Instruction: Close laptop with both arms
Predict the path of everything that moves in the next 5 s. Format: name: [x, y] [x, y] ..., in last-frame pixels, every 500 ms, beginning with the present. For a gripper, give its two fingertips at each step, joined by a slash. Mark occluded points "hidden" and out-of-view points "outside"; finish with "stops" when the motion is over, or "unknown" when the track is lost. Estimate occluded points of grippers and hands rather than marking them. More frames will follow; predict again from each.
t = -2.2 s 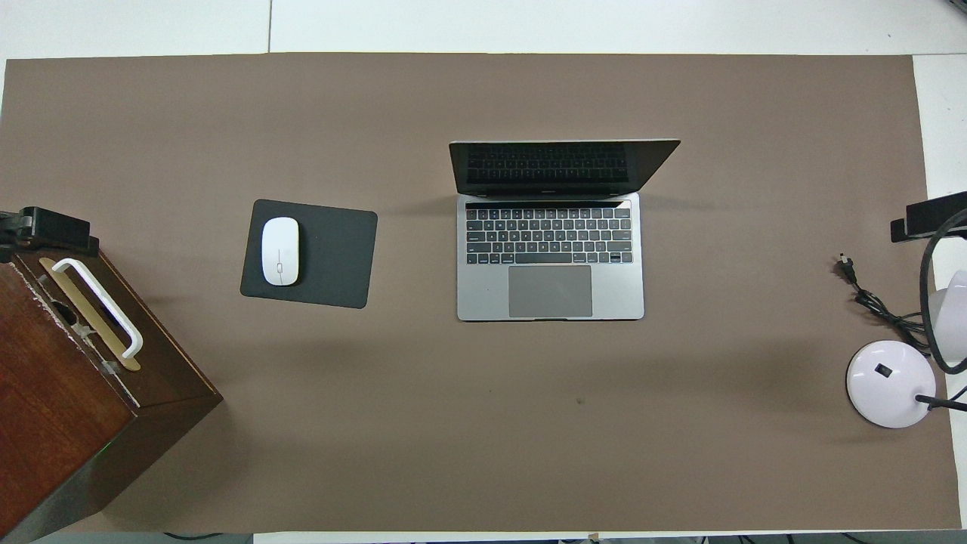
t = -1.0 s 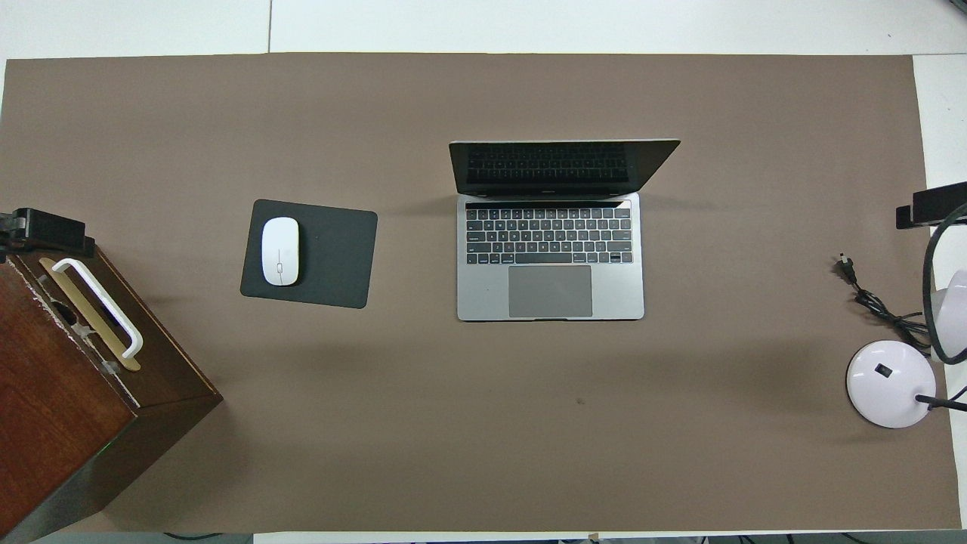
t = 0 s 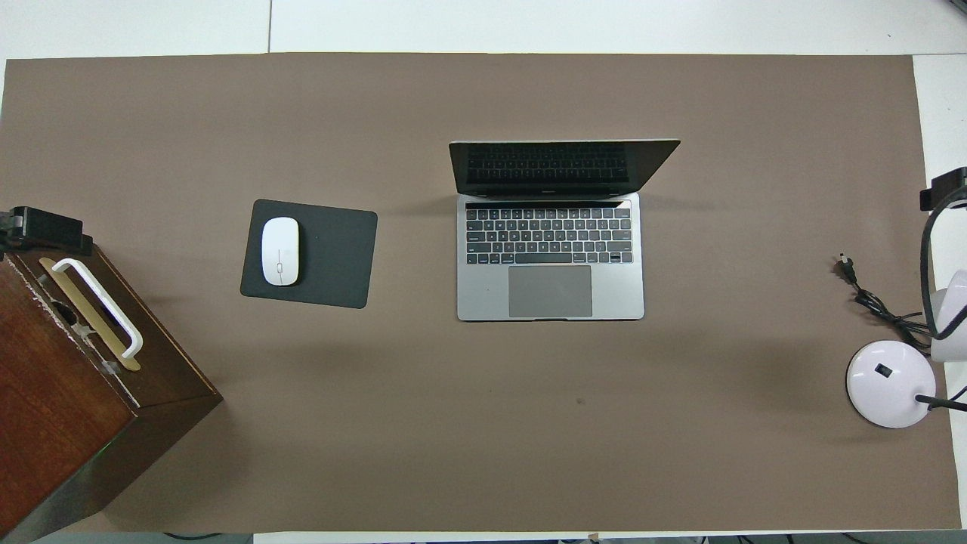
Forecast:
robot's left gripper: [80, 245]/outside [73, 248]/[20, 252] [68, 246]/[68, 246] [144, 246]/[144, 246] [247, 264]/[246, 264] [349, 285]/[348, 285] [397, 294]/[396, 294] [440, 292]/[439, 292] [449, 289]/[448, 289] [457, 290]/[456, 289] [472, 294]/[471, 294]
robot's right gripper: outside/[927, 198] [906, 122]/[905, 122] [875, 63]/[875, 63] [797, 45]/[796, 45] [700, 54]/[699, 54] [629, 71]/[629, 71] [603, 78]/[602, 78] [600, 86]/[600, 86] [596, 94]/[596, 94] [587, 112]/[586, 112] [588, 114]/[587, 114]

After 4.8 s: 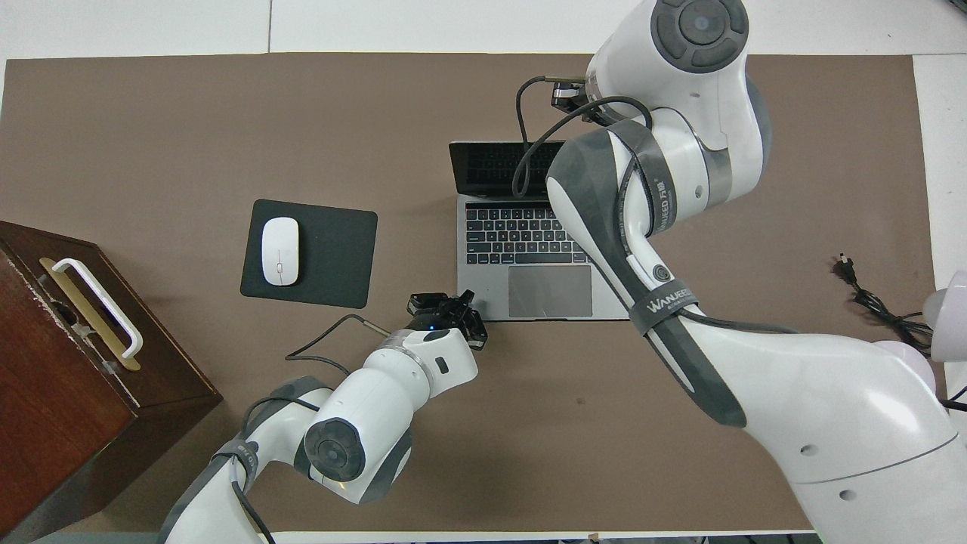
silver laptop: [554, 228] [554, 228] [554, 234] [553, 251] stops
robot's right gripper: [587, 114]/[587, 114] [589, 117]/[588, 117] [584, 146]/[583, 146] [585, 178]/[584, 178] [581, 203]/[581, 203] [582, 222]/[581, 222] [581, 225]/[580, 225] [575, 229]/[574, 229] stops

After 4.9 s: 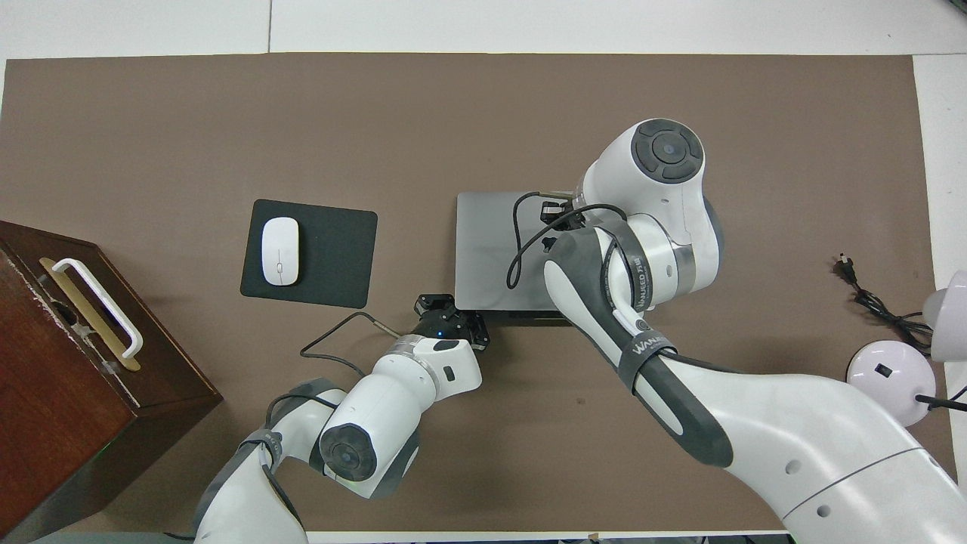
robot's left gripper: [474, 294]/[474, 294] [474, 294]/[474, 294] [469, 290]/[468, 289] [468, 289]/[468, 289] [466, 292]/[466, 292] [463, 298]/[463, 298] [457, 311]/[456, 311] [433, 319]/[432, 319] [412, 312]/[412, 312] [376, 288]/[376, 288] [326, 266]/[325, 266]
robot's right gripper: [569, 231]/[568, 231] [578, 224]/[577, 224] [630, 184]/[630, 184] [743, 159]/[742, 159] [881, 156]/[878, 157] [942, 169]/[874, 177] outside/[880, 180] [951, 177]/[863, 183] [937, 177]/[849, 184] outside/[878, 186] outside/[890, 186]

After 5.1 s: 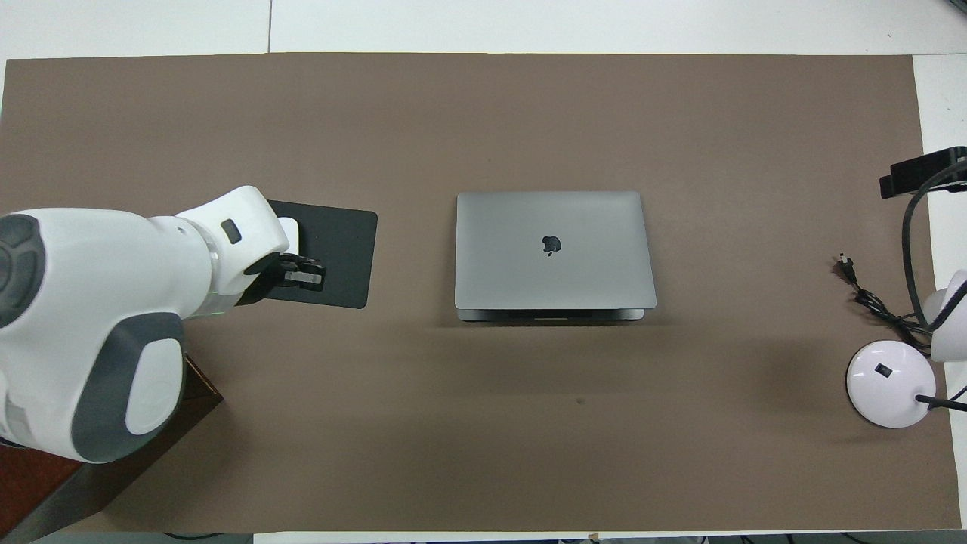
robot's left gripper: [313, 263]/[312, 263] [203, 245]/[202, 244] [97, 250]/[97, 250] [60, 259]/[37, 257] [76, 257]/outside [48, 253]/outside [68, 240]/outside [89, 239]/[10, 247] stops
robot's right gripper: outside/[888, 186] outside/[881, 187] [953, 197]/[867, 206] [951, 221]/[868, 228] [959, 218]/[876, 225] stops

